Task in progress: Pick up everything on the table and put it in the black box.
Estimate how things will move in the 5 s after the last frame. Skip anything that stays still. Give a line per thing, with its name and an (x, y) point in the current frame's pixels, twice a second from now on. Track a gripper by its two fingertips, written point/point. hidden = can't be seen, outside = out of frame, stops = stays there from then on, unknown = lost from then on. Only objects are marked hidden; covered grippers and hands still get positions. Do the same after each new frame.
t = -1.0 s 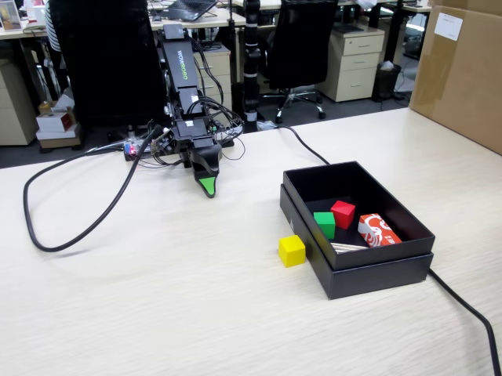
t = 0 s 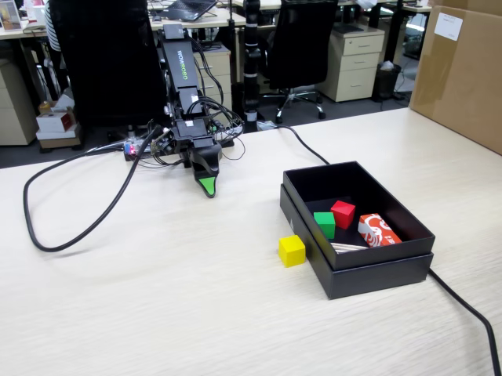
yellow cube: (292, 251) (292, 251) (292, 251) (292, 251) (292, 251) (292, 251) (292, 251) (292, 251) (291, 241) (286, 195) (295, 172)
black robot gripper: (211, 197)/(215, 175) (211, 197)/(215, 175) (211, 197)/(215, 175) (211, 197)/(215, 175) (212, 191)/(217, 172) (224, 172)/(234, 163) (258, 192)/(273, 191) (277, 233)/(295, 245) (282, 239)/(298, 254) (280, 198)/(291, 208) (290, 177)/(302, 184)

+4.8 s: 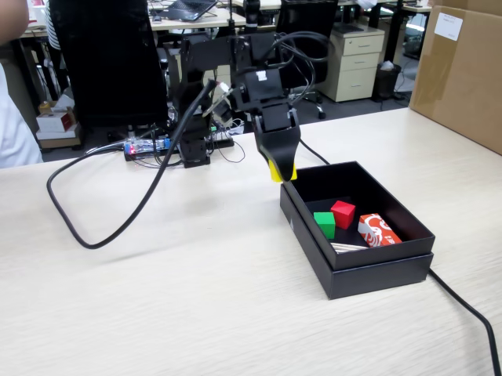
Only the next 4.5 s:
yellow cube: (282, 168) (315, 179) (319, 207) (318, 213) stops
black robot gripper: (278, 174)/(287, 180) (309, 182)/(324, 189) (308, 189)/(337, 186) (277, 165)/(310, 157) (240, 169)/(263, 161) (204, 182)/(213, 175) (205, 187)/(214, 176) (206, 193)/(214, 177) stops

